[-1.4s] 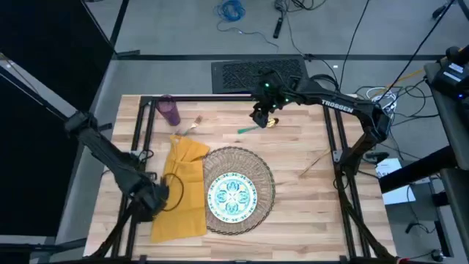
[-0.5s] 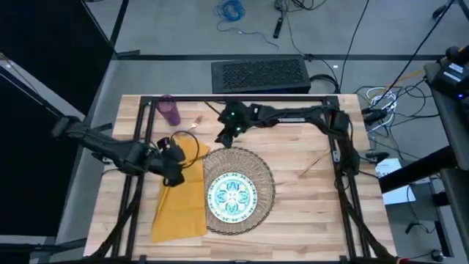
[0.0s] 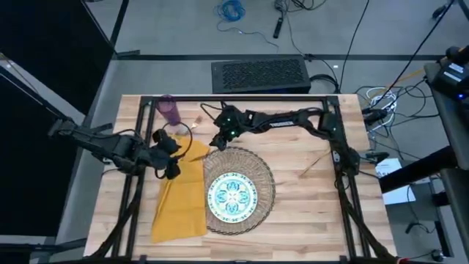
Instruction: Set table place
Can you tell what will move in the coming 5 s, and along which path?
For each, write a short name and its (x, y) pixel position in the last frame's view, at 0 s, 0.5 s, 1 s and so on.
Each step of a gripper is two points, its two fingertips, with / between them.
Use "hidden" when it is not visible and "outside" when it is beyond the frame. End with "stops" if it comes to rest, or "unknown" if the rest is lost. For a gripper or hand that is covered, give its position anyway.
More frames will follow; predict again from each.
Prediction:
left gripper: (180, 156)/(174, 142) (185, 155)/(180, 143) (189, 154)/(185, 145) (192, 152)/(190, 146) (191, 147)/(191, 145) (196, 144)/(195, 141) (200, 140)/(199, 137) (194, 147)/(193, 140) (191, 149)/(191, 141) (190, 149)/(191, 142) (189, 145)/(190, 139)
right gripper: (210, 144)/(214, 137) (211, 140)/(215, 132) (213, 135)/(217, 127) (215, 131)/(218, 123) (216, 131)/(219, 123) (217, 132)/(220, 124) (218, 133)/(221, 125) (219, 133)/(222, 126) (220, 134)/(223, 126) stops

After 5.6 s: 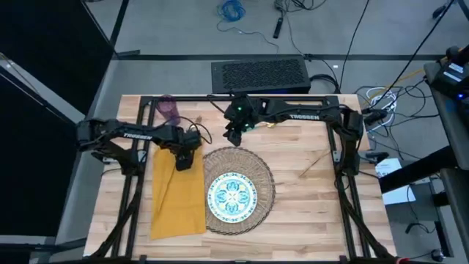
yellow cloth napkin: (179, 188) (179, 180) (179, 178) stops
left gripper: (189, 146)/(190, 142) (192, 136)/(192, 133) (189, 135)/(188, 130) (185, 135)/(184, 127) (176, 135)/(173, 124) (170, 141)/(166, 128) (169, 143)/(168, 132) (165, 140)/(166, 131) (165, 135)/(167, 129) (170, 136)/(172, 129) (176, 140)/(176, 130)

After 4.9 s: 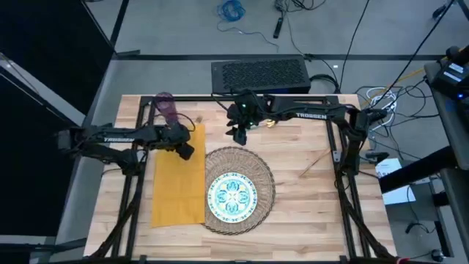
left gripper: (174, 139)/(176, 131) (181, 142)/(174, 130) (190, 136)/(163, 119) (188, 123)/(155, 102) (190, 124)/(155, 102) stops
right gripper: (226, 133)/(226, 125) (225, 138)/(226, 129) (217, 151)/(218, 143) (209, 181)/(210, 173) (201, 187)/(202, 179) (200, 158)/(202, 149) (199, 137)/(202, 129) (200, 133)/(201, 123) (200, 132)/(201, 121) (200, 135)/(201, 125) (200, 133)/(201, 127)

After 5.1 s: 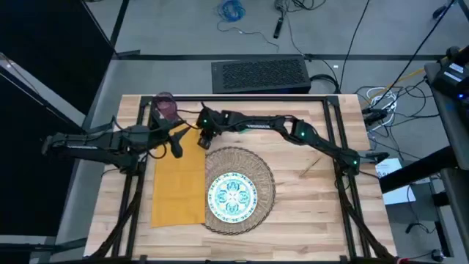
left gripper: (191, 126)/(155, 102) (190, 126)/(155, 102) (189, 125)/(155, 102) (184, 122)/(152, 100) (183, 122)/(152, 100) (182, 121)/(152, 100) (182, 122)/(152, 100) (173, 128)/(152, 107) (169, 130)/(153, 111) (168, 133)/(159, 118) (166, 135)/(169, 121)
right gripper: (200, 133)/(201, 128) (200, 131)/(201, 128) (200, 130)/(201, 128) (199, 139)/(200, 137) (199, 151)/(200, 149) (199, 161)/(200, 159) (200, 165)/(201, 163) stops

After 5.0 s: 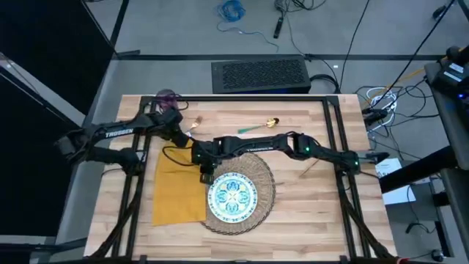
yellow cloth napkin: (179, 180) (179, 180) (179, 180) (179, 180) (179, 180) (179, 180) (179, 180) (179, 182) (179, 186) (179, 189) (179, 190)
left gripper: (166, 135)/(169, 121) (165, 136)/(172, 121) (166, 135)/(173, 123) (166, 134)/(172, 125) (167, 133)/(171, 128) (168, 132)/(170, 129) (168, 134)/(171, 131) (169, 140)/(171, 137) (169, 148)/(171, 145) (168, 154)/(170, 151) (167, 160)/(169, 157)
right gripper: (200, 165)/(201, 163) (200, 165)/(201, 163) (200, 165)/(201, 163) (200, 165)/(201, 162) (200, 164)/(201, 162) (200, 164)/(201, 162) (201, 163)/(201, 158) (201, 163)/(202, 155) (202, 163)/(202, 153) (202, 156)/(203, 146) (204, 152)/(204, 142)

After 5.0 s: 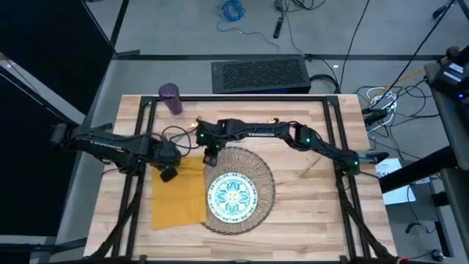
yellow cloth napkin: (179, 190) (179, 190) (179, 190) (179, 190) (179, 190) (179, 190) (179, 190) (179, 190) (179, 190) (182, 185) (188, 176)
left gripper: (167, 160)/(169, 157) (167, 163)/(169, 158) (167, 165)/(169, 154) (168, 166)/(170, 152) (173, 164)/(168, 147) (171, 158)/(167, 146) (169, 152)/(166, 145) stops
right gripper: (204, 152)/(204, 142) (203, 153)/(204, 142) (203, 150)/(203, 140) (200, 148)/(201, 138) (196, 148)/(198, 137) (198, 151)/(200, 140) (201, 154)/(201, 144) (201, 156)/(202, 148) (201, 157)/(202, 153) (204, 149)/(205, 147) (208, 142)/(209, 139)

